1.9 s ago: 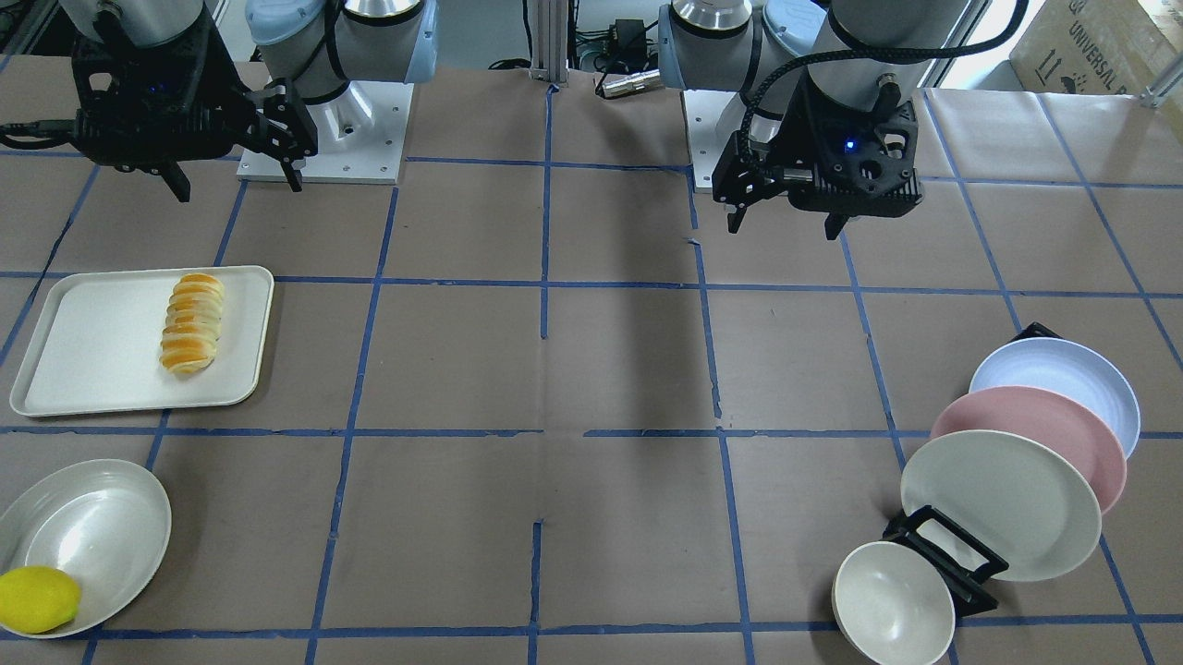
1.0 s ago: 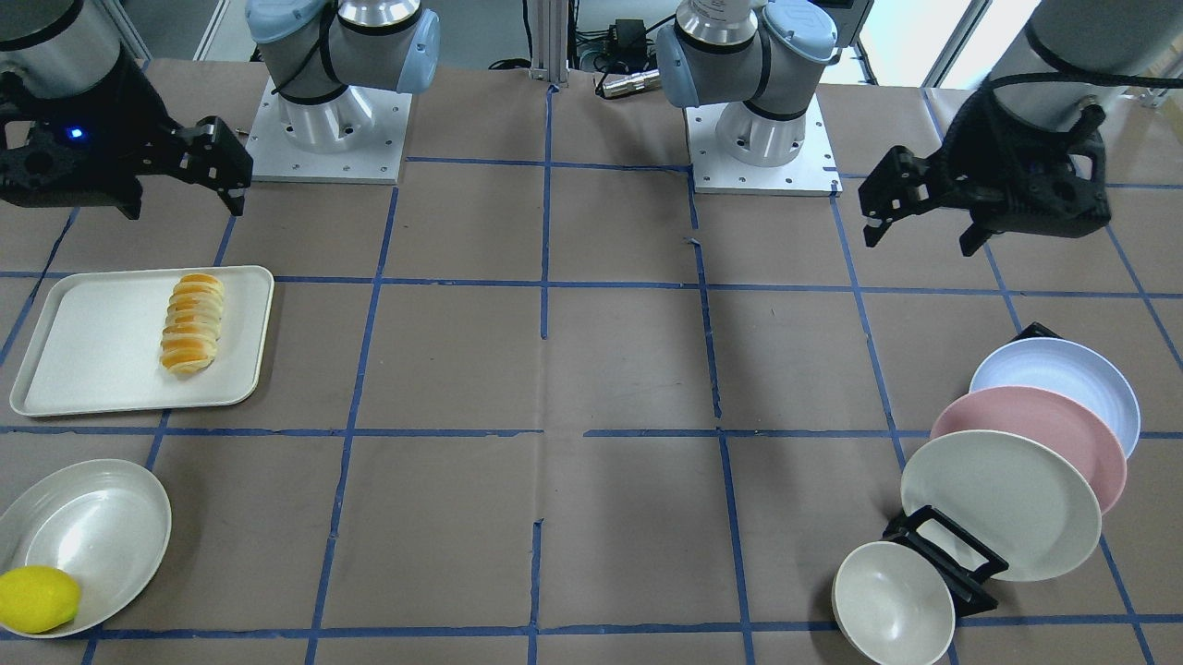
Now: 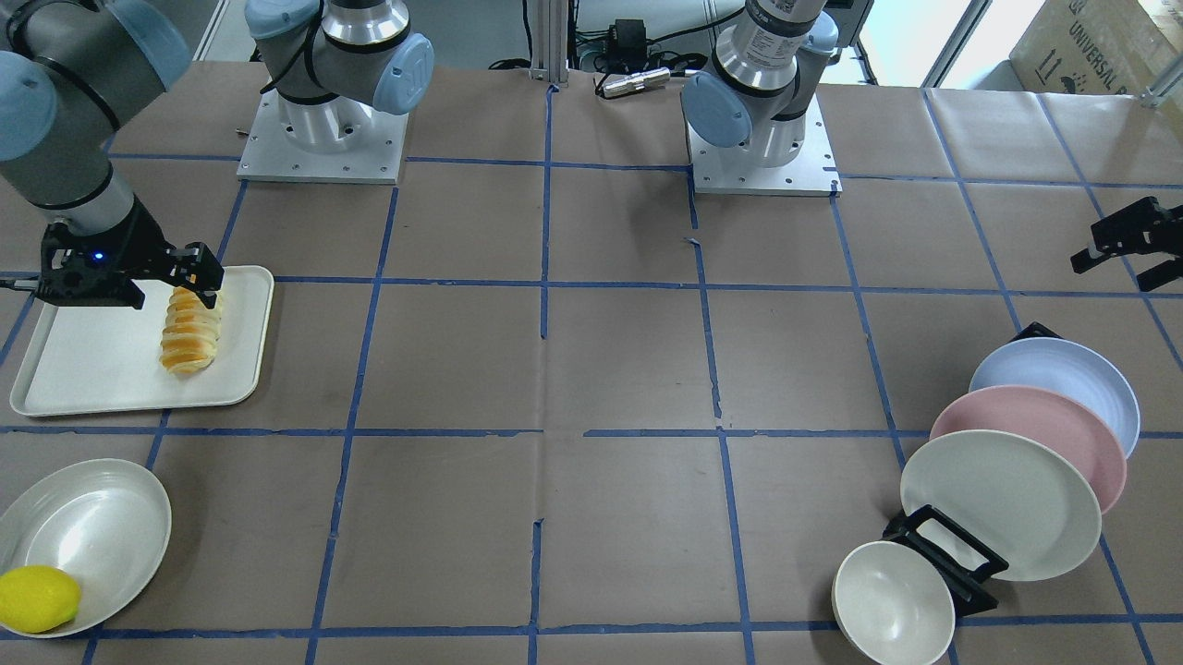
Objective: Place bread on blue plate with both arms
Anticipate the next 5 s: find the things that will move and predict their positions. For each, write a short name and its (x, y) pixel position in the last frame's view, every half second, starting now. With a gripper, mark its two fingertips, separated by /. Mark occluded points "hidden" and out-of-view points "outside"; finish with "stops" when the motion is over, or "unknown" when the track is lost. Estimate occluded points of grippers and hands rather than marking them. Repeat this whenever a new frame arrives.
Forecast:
golden bread loaf: (192, 321) (192, 321) (192, 321) (192, 321) (191, 321) (181, 317) (154, 296) (133, 250) (111, 204) (151, 202) (236, 240)
blue plate: (1054, 401) (1054, 401) (1054, 401) (1048, 396) (1040, 389) (1040, 376) (1039, 345) (979, 304) (919, 262) (817, 261) (689, 305)
robot's left gripper: (1138, 285)/(1077, 268) outside/(1139, 322) (1149, 425)/(1103, 403) (1121, 438)/(1081, 417) (1102, 429)/(1082, 419) (1099, 417)/(1096, 415) (1118, 380)/(1115, 378) (1104, 321)/(1100, 319) (1029, 271)/(1024, 269) (880, 281)/(876, 279) (750, 326)/(745, 325)
robot's right gripper: (212, 304)/(145, 304) (224, 313)/(162, 315) (221, 315)/(163, 319) (222, 321)/(168, 326) (216, 327)/(180, 330) (193, 326)/(180, 327) (155, 302)/(145, 302) (101, 227)/(89, 227) (73, 172)/(60, 172) (156, 206)/(142, 206) (264, 247)/(250, 247)

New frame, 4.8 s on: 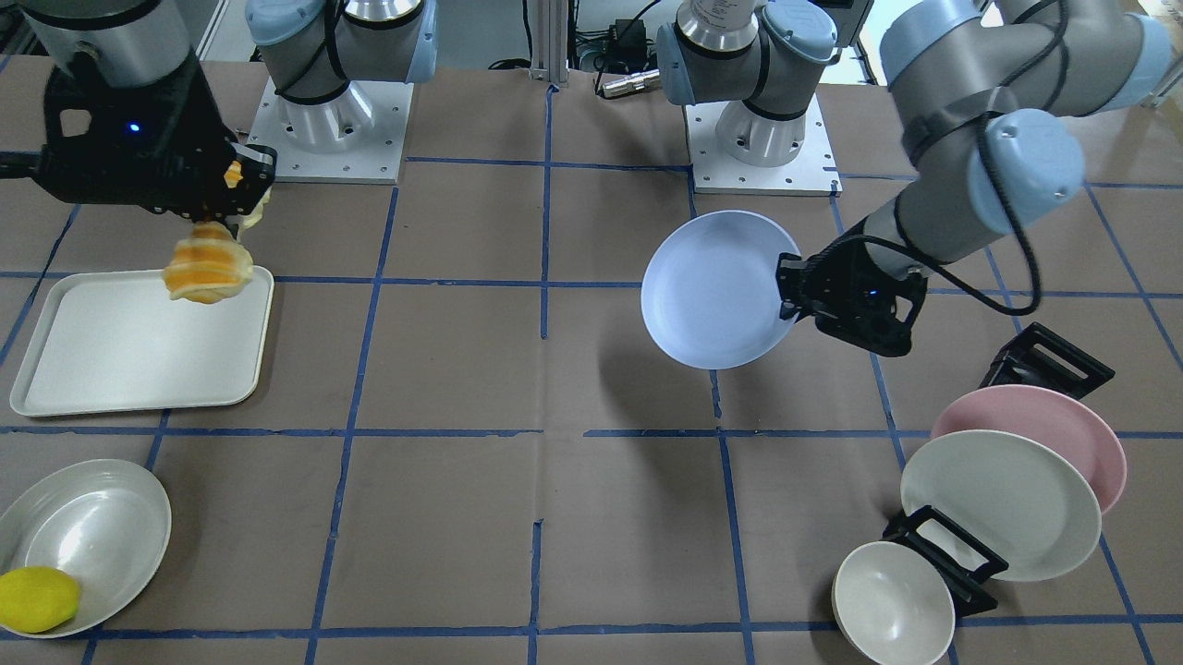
golden bread loaf: (220, 233) (264, 252) (298, 265) (325, 275) (376, 300) (430, 353) (481, 401) (517, 420) (524, 422) (531, 424) (538, 427)
blue plate: (723, 290) (631, 332) (571, 375) (528, 420) stops
robot's left gripper: (794, 312)/(789, 310) (693, 346)/(688, 344) (621, 405)/(617, 403) (598, 438)/(591, 435) (660, 437)/(602, 421) (778, 326)/(698, 314) (860, 236)/(772, 225) (841, 241)/(755, 227) (825, 259)/(737, 243) stops
robot's right gripper: (228, 236)/(213, 236) (288, 255)/(273, 255) (297, 259)/(283, 259) (336, 272)/(322, 271) (390, 298)/(377, 298) (417, 327)/(404, 327) (498, 402)/(487, 402) (526, 423)/(517, 423) (527, 425)/(518, 425) (542, 423)/(514, 423) (561, 420)/(494, 421)

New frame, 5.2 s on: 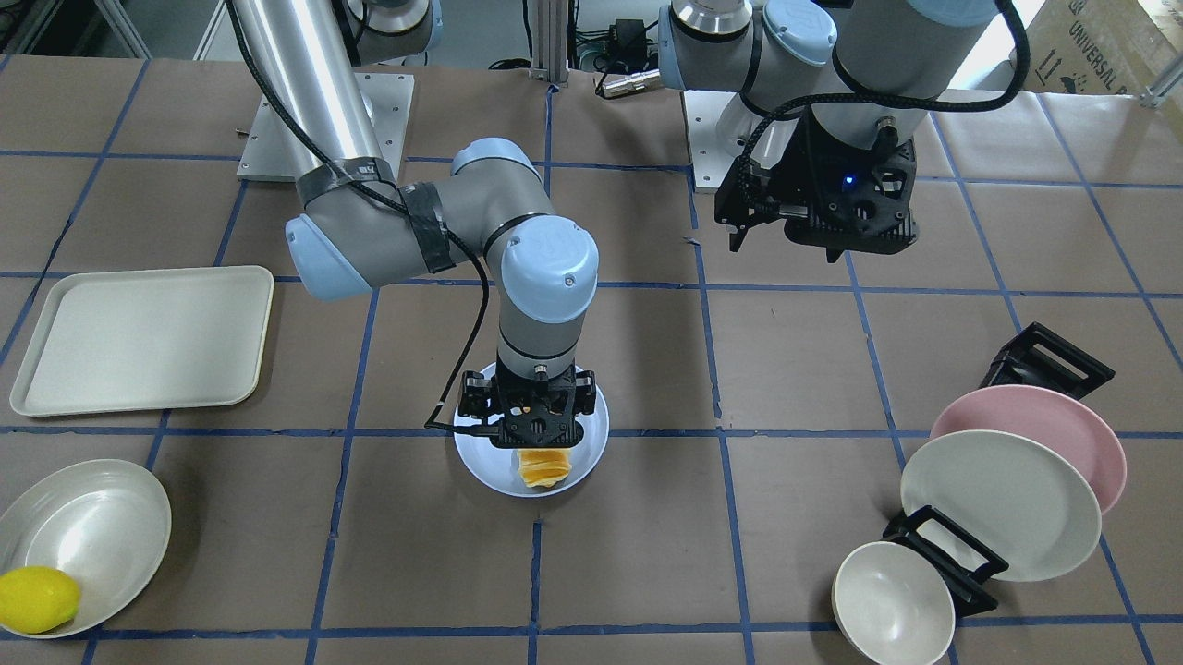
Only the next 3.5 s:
robot's right gripper: (558, 422)/(488, 422) (492, 423)/(405, 420) (294, 372)/(192, 350) (240, 321)/(127, 308) (284, 218)/(181, 210) (296, 199)/(198, 192) stops

